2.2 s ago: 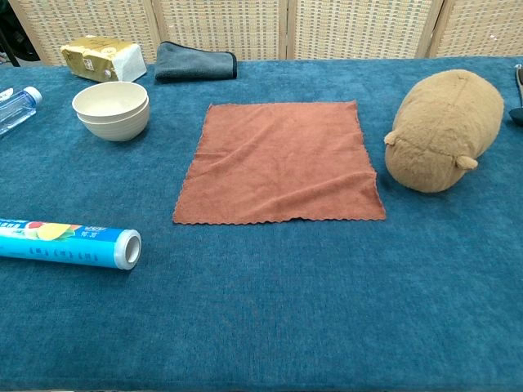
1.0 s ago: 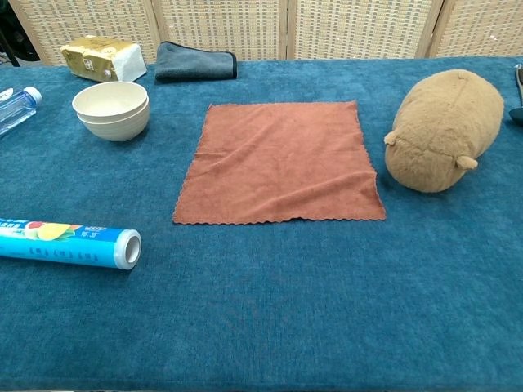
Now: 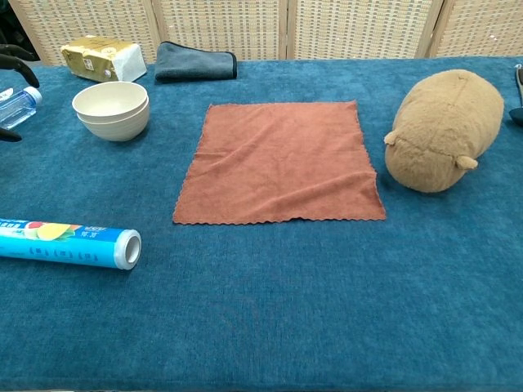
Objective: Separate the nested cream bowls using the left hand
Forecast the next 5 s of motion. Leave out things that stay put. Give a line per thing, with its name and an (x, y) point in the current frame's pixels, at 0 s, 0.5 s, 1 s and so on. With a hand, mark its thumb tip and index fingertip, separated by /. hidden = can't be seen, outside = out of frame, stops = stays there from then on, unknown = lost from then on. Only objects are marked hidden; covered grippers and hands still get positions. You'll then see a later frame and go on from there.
cream bowl: (110, 108) (110, 108) (110, 108) (110, 108) (110, 108) (110, 108) (110, 108) (111, 108) (114, 106) (116, 105) (120, 101)
left robot hand: (20, 139)/(37, 86) (54, 135)/(72, 85) (80, 135)/(102, 84) (91, 137)/(113, 91) (91, 136)/(110, 102) (90, 134)/(108, 105) (90, 135)/(105, 109) (92, 130)/(102, 111) (96, 120)/(104, 109) (96, 116)/(102, 109) (95, 104)/(100, 99)

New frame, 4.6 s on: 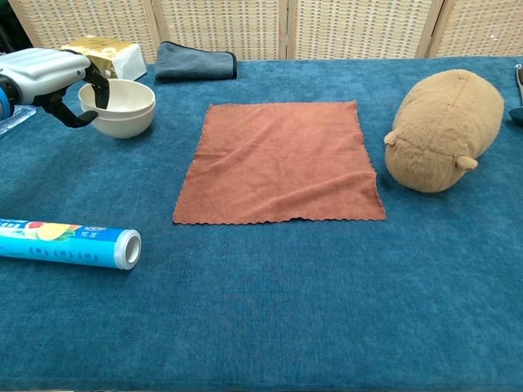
cream bowl: (117, 105) (120, 100) (124, 89) (137, 71) (150, 64) (100, 81) (83, 127) (63, 143) (43, 156) (38, 163) (38, 171)
left robot hand: (96, 114)/(101, 109) (94, 100)/(100, 96) (93, 83)/(98, 80) (102, 64)/(107, 61) (107, 55)/(113, 51) (50, 73)/(59, 69) (31, 122)/(41, 118) (11, 140)/(20, 137) (1, 154)/(5, 151) (0, 162)/(1, 159) (0, 173)/(0, 165)

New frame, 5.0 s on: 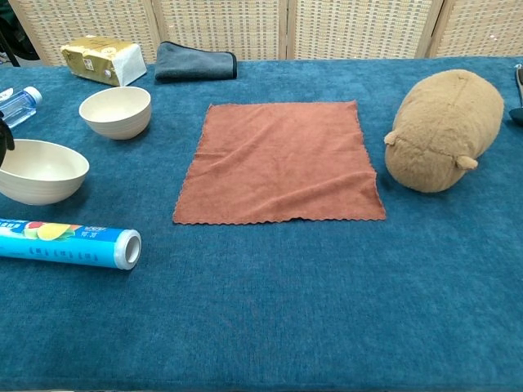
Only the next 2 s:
cream bowl: (38, 171) (23, 186) stops
left robot hand: (0, 173)/(0, 165) (0, 194)/(25, 155) outside outside outside

